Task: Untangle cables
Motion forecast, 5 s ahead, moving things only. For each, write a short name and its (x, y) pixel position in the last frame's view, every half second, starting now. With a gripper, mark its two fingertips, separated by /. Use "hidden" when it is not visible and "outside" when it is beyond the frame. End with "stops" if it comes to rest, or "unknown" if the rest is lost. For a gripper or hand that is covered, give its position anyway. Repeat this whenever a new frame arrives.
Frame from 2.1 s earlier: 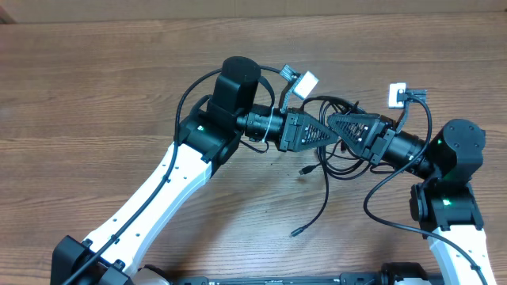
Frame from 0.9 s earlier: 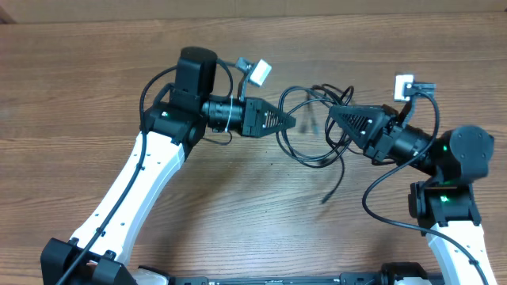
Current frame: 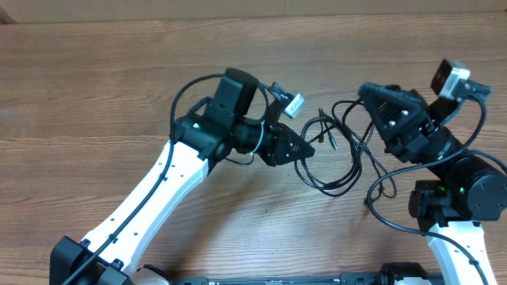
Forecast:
tangled black cables: (334, 152) (321, 154) (318, 155) (318, 153) (319, 150) (322, 140) (316, 124) (315, 125) (317, 129) (323, 134) (324, 135)
black cable: (341, 149) (337, 144) (345, 141) (332, 147) (323, 150) (325, 140) (317, 124) (316, 125) (318, 129) (324, 134) (325, 135)
robot's left gripper: (312, 152)/(312, 152) (292, 157)/(293, 157) (284, 158)/(284, 158) (289, 157)/(290, 157) (291, 156)/(291, 156) (299, 138)/(300, 138) (295, 126)/(295, 126) (294, 125)/(294, 126) (298, 129)/(298, 129) (307, 137)/(307, 137) (309, 137)/(309, 137)
robot's right gripper: (364, 85)/(364, 85) (405, 58)/(405, 58) (442, 40)/(442, 40) (438, 50)/(436, 70) (403, 72)/(413, 91) (368, 106)/(384, 110) (343, 134)/(357, 131) (342, 122)/(363, 128) (346, 125)/(362, 126) (350, 127)/(362, 128) (354, 129)/(358, 129)

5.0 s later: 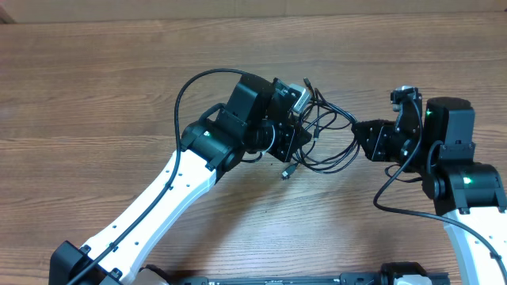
tangled black cables: (324, 135) (327, 136) (328, 137) (328, 138) (326, 136) (325, 133) (320, 138) (313, 150) (312, 156) (325, 135) (337, 114)
black cable: (325, 135) (329, 136) (329, 137) (329, 138) (328, 136) (326, 133) (322, 138) (313, 151) (308, 157) (322, 137) (334, 116)
robot's left gripper: (309, 137)/(309, 137) (320, 141)/(320, 141) (331, 138)/(331, 138) (332, 137)/(332, 138) (332, 136)/(333, 136) (332, 133)/(333, 133) (319, 136)/(319, 136) (301, 146)/(301, 146) (291, 157)/(291, 157) (303, 133)/(303, 133) (320, 112)/(320, 112)
robot's right gripper: (354, 129)/(358, 129) (355, 130)/(359, 131) (356, 131)/(360, 132) (349, 133)/(353, 133) (343, 138)/(346, 139) (343, 140)/(343, 140) (335, 128)/(335, 128) (337, 91)/(337, 91) (417, 68)/(417, 68) (389, 105)/(400, 122) (378, 120)/(396, 139)

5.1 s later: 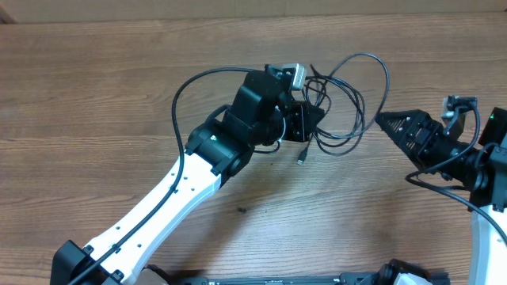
tangled black cables: (340, 109) (349, 122) (348, 127) (333, 133) (284, 156) (275, 155) (302, 130) (324, 109) (330, 110) (337, 112) (349, 126)
black cable: (337, 112) (346, 125) (345, 130) (330, 137) (283, 157) (277, 155) (306, 130) (329, 109) (336, 111) (345, 112) (357, 128)
robot's left gripper: (323, 114)/(323, 114) (331, 123)/(332, 123) (334, 127)/(334, 127) (309, 141)/(309, 141) (252, 154)/(253, 154) (248, 144)/(248, 144) (291, 119)/(291, 119) (312, 97)/(312, 97) (318, 94)/(318, 94) (327, 92)/(327, 92) (341, 106)/(341, 106)
robot's right gripper: (376, 120)/(394, 137) (382, 124)/(388, 130) (385, 127)/(386, 128) (381, 102)/(381, 102) (399, 73)/(399, 73) (416, 72)/(415, 73) (400, 91)/(395, 112) (379, 111)/(385, 139) (379, 116)/(386, 152) (384, 115)/(380, 158) (390, 126)/(387, 142)

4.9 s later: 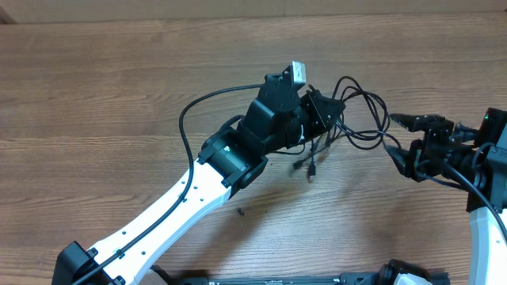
tangled black cables: (349, 124) (352, 134) (329, 150) (317, 153) (312, 151) (330, 136) (311, 132) (292, 131) (275, 130) (256, 127) (253, 130)
black cable: (356, 125) (359, 141) (349, 138) (334, 161) (325, 177) (327, 159) (304, 154) (285, 153) (271, 154) (253, 156) (251, 157)
robot's left gripper: (341, 105)/(341, 105) (347, 114)/(347, 113) (307, 151)/(307, 151) (267, 154)/(268, 154) (304, 137)/(304, 137) (313, 117)/(313, 117) (305, 108)/(305, 108) (283, 104)/(283, 104) (259, 101)/(259, 101) (249, 105)/(249, 105) (252, 108)/(252, 108)
robot's right gripper: (389, 121)/(385, 146) (396, 133)/(396, 133) (394, 96)/(394, 96) (409, 98)/(406, 113) (397, 109)/(410, 144) (374, 118)/(393, 137) (367, 122)/(383, 132) (363, 121)/(384, 130) (312, 134)/(345, 129) (272, 149)/(307, 131) (266, 145)/(288, 129)

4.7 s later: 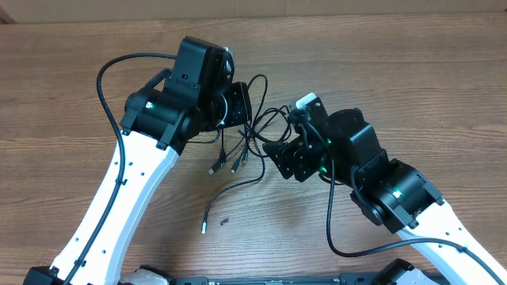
tangled black cables: (254, 129) (253, 130) (253, 131) (251, 136) (251, 140) (252, 147) (250, 150) (259, 152) (278, 144) (297, 136) (311, 135)
black cable: (252, 157) (251, 157) (252, 157) (250, 159) (250, 163) (248, 172) (249, 174) (256, 170) (279, 155) (302, 140) (315, 135)
robot's left gripper: (249, 107)/(249, 107) (251, 109)/(251, 109) (255, 111)/(256, 111) (253, 120)/(253, 120) (253, 123)/(254, 123) (259, 124)/(261, 124) (242, 125)/(257, 121) (211, 131)/(252, 122) (210, 133)/(253, 124) (212, 134)/(255, 125) (233, 131)/(273, 123)
robot's right gripper: (268, 147)/(294, 129) (266, 143)/(287, 128) (275, 134)/(277, 132) (267, 138)/(283, 123) (267, 140)/(281, 119) (255, 151)/(257, 143) (258, 147)/(258, 146) (274, 131)/(274, 130) (287, 118)/(287, 117) (319, 74)/(319, 74) (347, 48)/(347, 48)

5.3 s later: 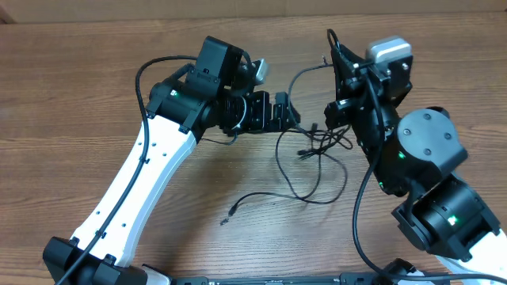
tangled black cables: (313, 142) (320, 139) (315, 142) (311, 144) (293, 146) (253, 147) (224, 149) (213, 150) (205, 148) (205, 149) (208, 150)
black cable: (315, 142) (320, 140) (316, 142) (311, 144) (300, 139) (284, 127) (314, 115) (341, 109) (389, 112) hidden hidden
robot's left gripper: (266, 124)/(302, 119) (291, 133)/(314, 141) (299, 112)/(322, 120) (271, 107)/(304, 105) (260, 126)/(260, 126) (182, 141)/(182, 141) (123, 146)/(123, 146) (111, 150)/(111, 150) (99, 154)/(99, 154) (101, 154)/(102, 153) (102, 158)/(111, 148)
robot's right gripper: (337, 54)/(337, 54) (360, 48)/(361, 48) (350, 55)/(350, 55) (334, 60)/(335, 60) (330, 65)/(330, 65) (342, 66)/(342, 66) (388, 65)/(388, 65) (422, 68)/(422, 68) outside outside (423, 78)/(423, 78)

